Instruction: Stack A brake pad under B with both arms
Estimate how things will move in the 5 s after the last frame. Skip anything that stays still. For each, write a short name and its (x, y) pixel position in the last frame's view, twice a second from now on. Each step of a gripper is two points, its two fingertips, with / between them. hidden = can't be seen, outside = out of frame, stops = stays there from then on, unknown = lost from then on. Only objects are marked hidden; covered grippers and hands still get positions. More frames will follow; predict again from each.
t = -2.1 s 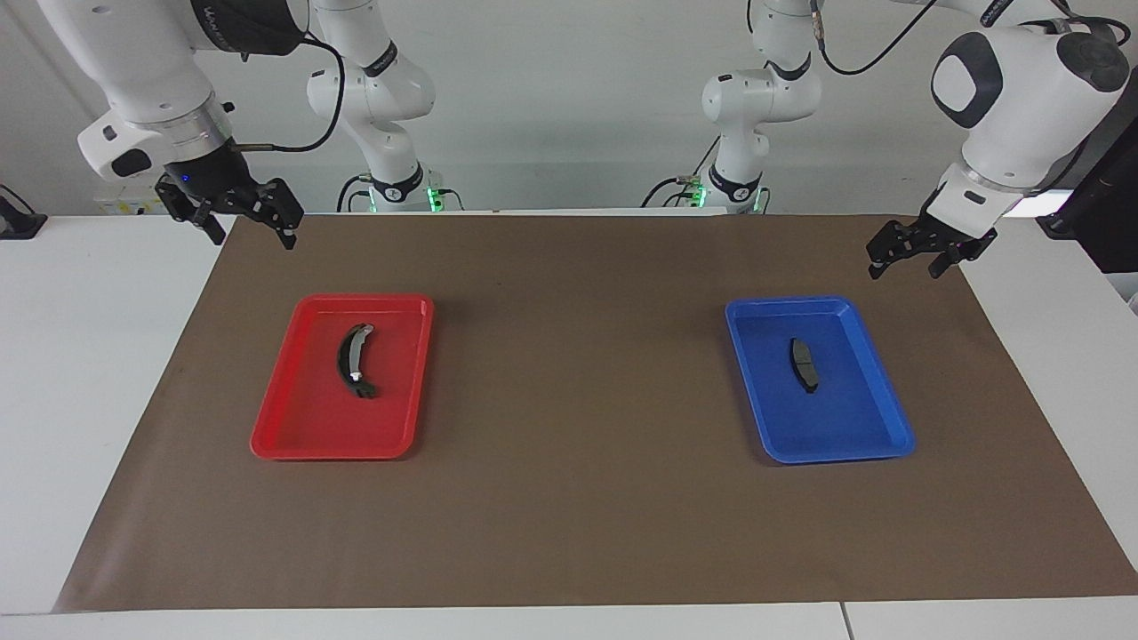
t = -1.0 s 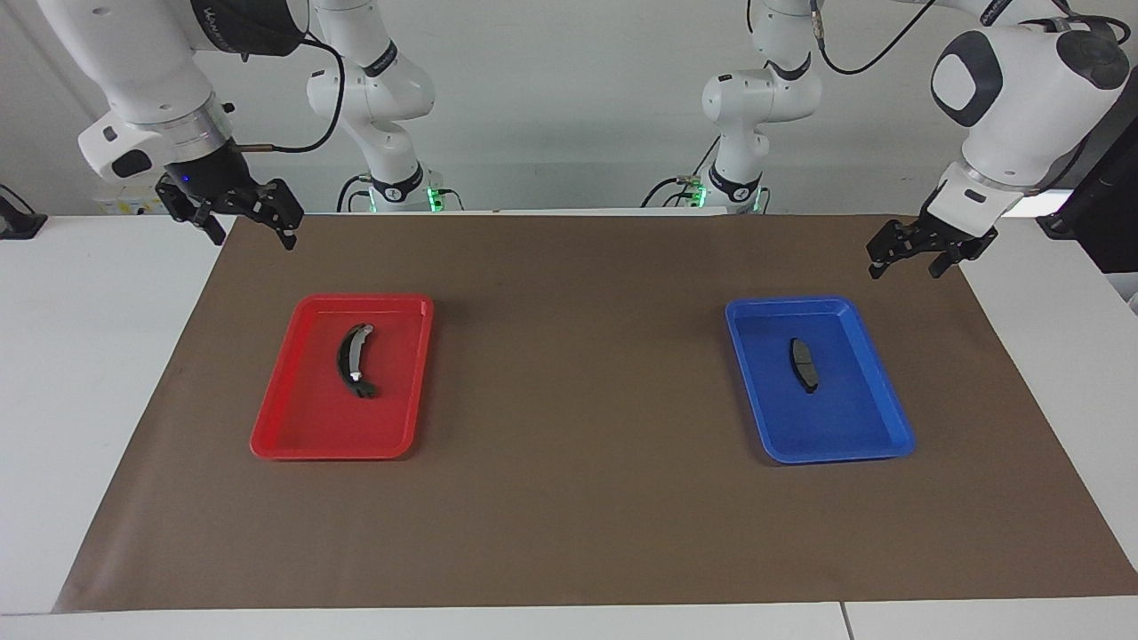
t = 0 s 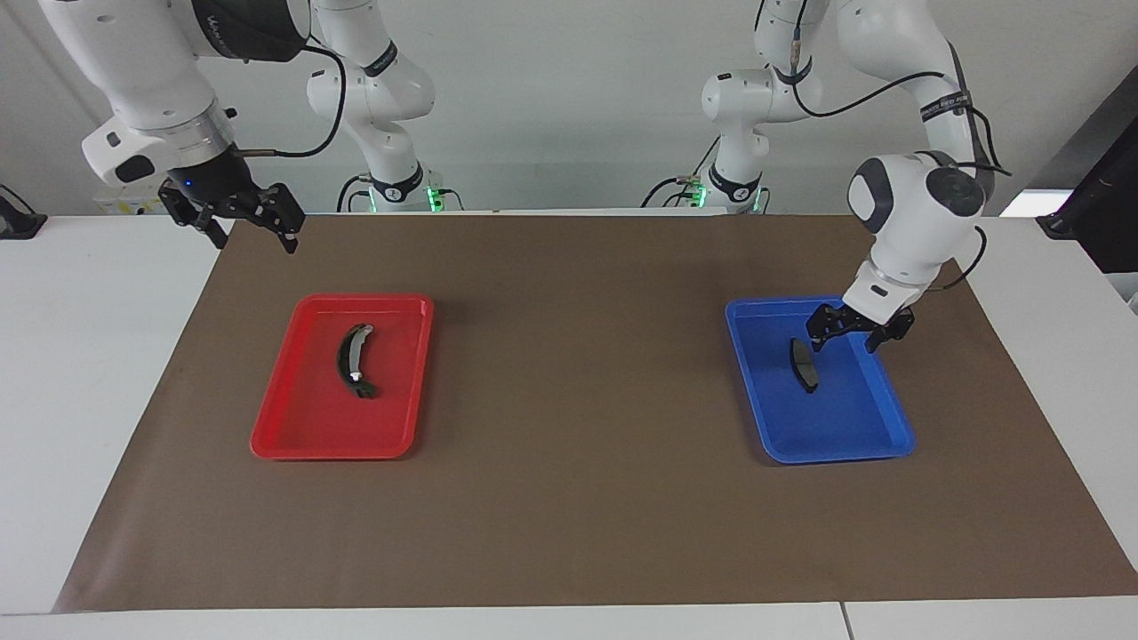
small dark brake pad: (804, 364) (804, 364) (804, 364) (814, 363) (767, 362) (677, 361) (587, 359) (578, 365) stops
curved black and grey brake shoe: (356, 361) (356, 361) (356, 361) (356, 361) (350, 357) (341, 351) (331, 345) (362, 342) (411, 340) (486, 342) (551, 359)
robot's left gripper: (819, 347)/(869, 347) (796, 359)/(841, 360) (792, 357)/(828, 357) (801, 358)/(820, 359) (783, 340)/(804, 341) (662, 337)/(682, 337) (575, 349)/(594, 349) (561, 358)/(589, 359) (580, 358)/(627, 359) (721, 326)/(774, 328) (823, 298)/(879, 298)
robot's right gripper: (224, 244)/(289, 249) (285, 312)/(340, 313) (319, 355)/(369, 352) (321, 362)/(368, 359) (337, 368)/(359, 366) (330, 365)/(353, 363) (315, 347)/(339, 345) (333, 340)/(358, 338) (396, 340)/(420, 338) (466, 341)/(489, 340) (545, 368)/(567, 368)

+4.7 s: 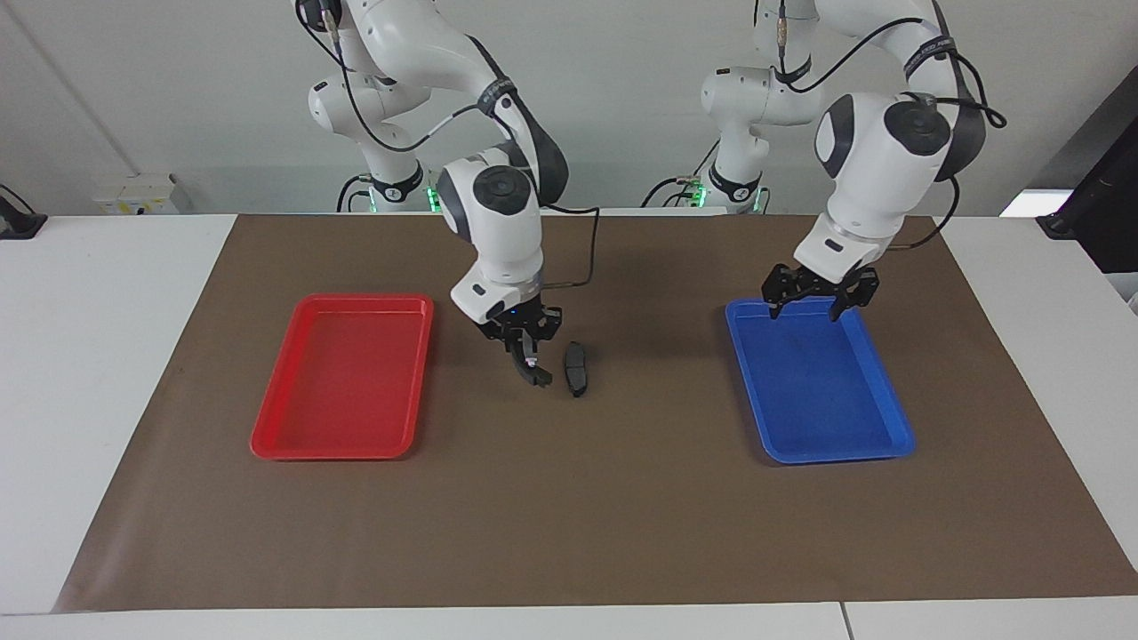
curved black and grey brake shoe: (530, 350) (570, 366) stops
robot's left gripper: (778, 313)/(833, 315) (856, 281)/(914, 282) (881, 257)/(941, 256) stops
robot's right gripper: (512, 351)/(535, 351) (551, 372)/(573, 372) (551, 372)/(572, 372) (557, 370)/(578, 370) (557, 369)/(578, 369) (556, 369)/(578, 369) (539, 365)/(585, 365) (459, 352)/(511, 358) (310, 304)/(367, 312) (236, 255)/(296, 260) (224, 233)/(289, 238)

